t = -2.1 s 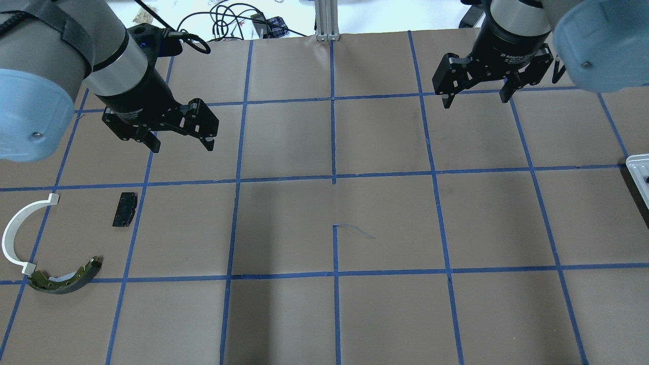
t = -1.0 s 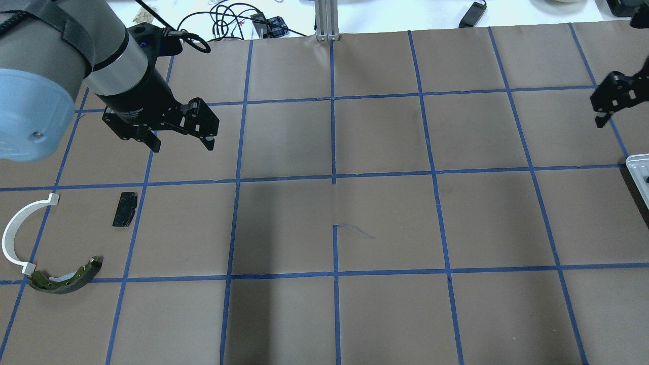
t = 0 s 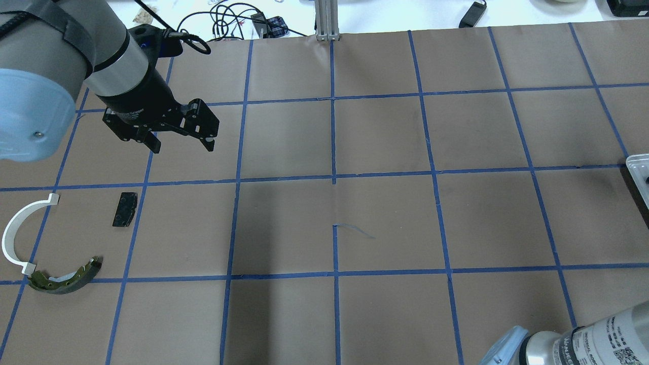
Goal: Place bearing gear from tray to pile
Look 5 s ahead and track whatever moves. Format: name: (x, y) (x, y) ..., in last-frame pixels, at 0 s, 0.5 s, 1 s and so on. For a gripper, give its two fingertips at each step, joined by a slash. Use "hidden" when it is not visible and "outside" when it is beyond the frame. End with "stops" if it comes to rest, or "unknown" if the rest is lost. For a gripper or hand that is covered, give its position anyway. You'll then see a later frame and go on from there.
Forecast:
robot's left gripper: (162, 149)/(210, 147) (162, 150)/(210, 147) (162, 150)/(210, 147) (164, 153)/(211, 150) (164, 153)/(211, 150) (162, 153)/(210, 151) (161, 154)/(209, 151) (160, 154)/(208, 151) (158, 153)/(206, 151) (148, 153)/(197, 151) (135, 149)/(184, 146)
robot's right gripper: outside (644, 189)/outside (644, 194)/outside (648, 193)/outside (647, 191)/outside (648, 190)/outside (646, 159)/outside (546, 124)/(556, 122) (434, 133)/(444, 132) (330, 178)/(339, 179) (303, 195)/(316, 196)

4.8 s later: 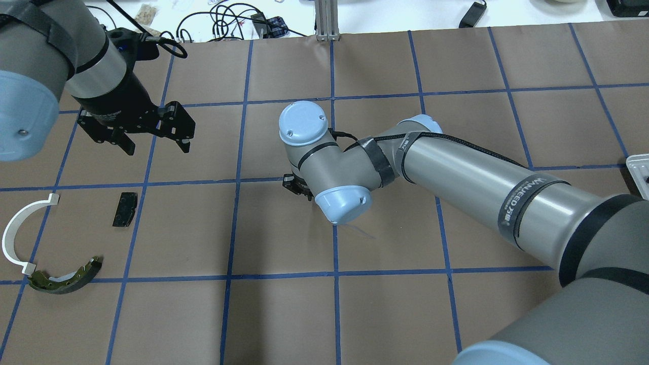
small black bearing gear: hidden hidden (311, 196) (309, 196) (306, 196) (305, 196) (305, 196) (305, 196) (306, 198) (299, 193) (235, 172)
robot's left gripper: (138, 151)/(187, 149) (135, 148)/(184, 145) (164, 153)/(210, 150) (238, 157)/(278, 157) (277, 177)/(313, 177) (288, 188)/(319, 189) (296, 195)/(318, 196) (296, 197)/(315, 198) (297, 199)/(313, 200) (298, 195)/(306, 196) (235, 168)/(245, 168)
robot's right gripper: (309, 196)/(319, 196) (304, 177)/(333, 179) (414, 128)/(452, 125) (531, 116)/(570, 112) (602, 137)/(639, 130) (630, 159)/outside (628, 170)/outside (628, 173)/outside (631, 174)/outside (634, 177)/(643, 176) (630, 164)/(639, 162)

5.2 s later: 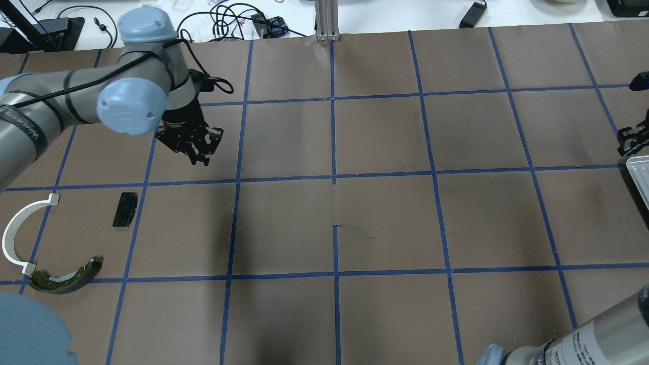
small black bearing gear: (200, 162) (115, 182) (90, 207) (88, 215) (93, 223) (93, 223) (93, 223) (93, 223) hidden hidden hidden
robot's left gripper: (196, 163)/(206, 164) (109, 184)/(118, 184) (85, 212)/(94, 211) (86, 216)/(94, 216) (85, 218)/(99, 218) (87, 200)/(113, 200) (147, 166)/(182, 165) (226, 171)/(263, 171) (263, 185)/(298, 184) (270, 196)/(302, 195) (275, 199)/(298, 198)
robot's right gripper: (610, 148)/(619, 147) (523, 120)/(533, 118) (394, 137)/(403, 138) (300, 176)/(309, 177) (281, 193)/(291, 194) (298, 149)/(333, 153) (406, 99)/(450, 99) (456, 110)/(507, 105) (453, 94)/(505, 89) (441, 89)/(494, 87) (434, 94)/(485, 92)

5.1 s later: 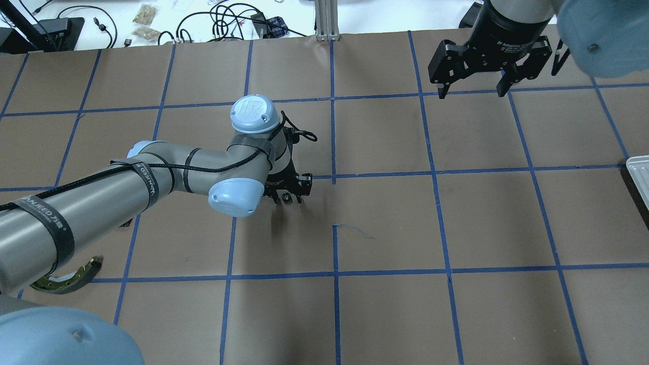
small black bearing gear: (286, 197) (286, 198) (275, 190) (206, 154) (123, 163) (80, 192) (76, 211) (74, 224) (78, 230) (80, 230) (83, 230)
robot's left gripper: (275, 199)/(298, 198) (280, 201)/(292, 200) (272, 190)/(281, 190) (205, 156)/(214, 156) (119, 164)/(128, 164) (79, 195)/(87, 195) (77, 212)/(85, 212) (73, 228)/(81, 228) (76, 233)/(84, 233) (75, 233)/(86, 233) (57, 216)/(88, 216)

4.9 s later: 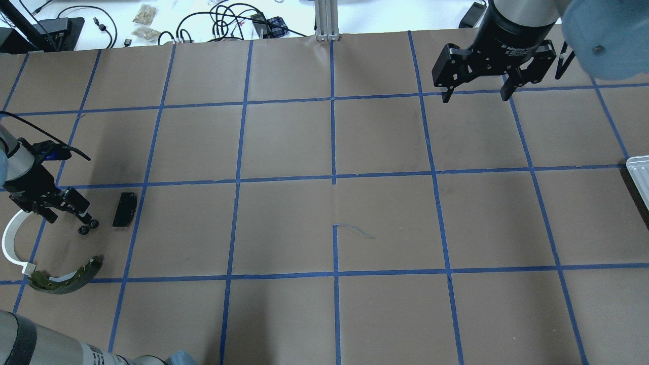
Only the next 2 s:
robot's left gripper: (60, 222)/(89, 222) (71, 155)/(109, 154) (128, 119)/(174, 117) (164, 126)/(212, 127) (171, 130)/(219, 132)

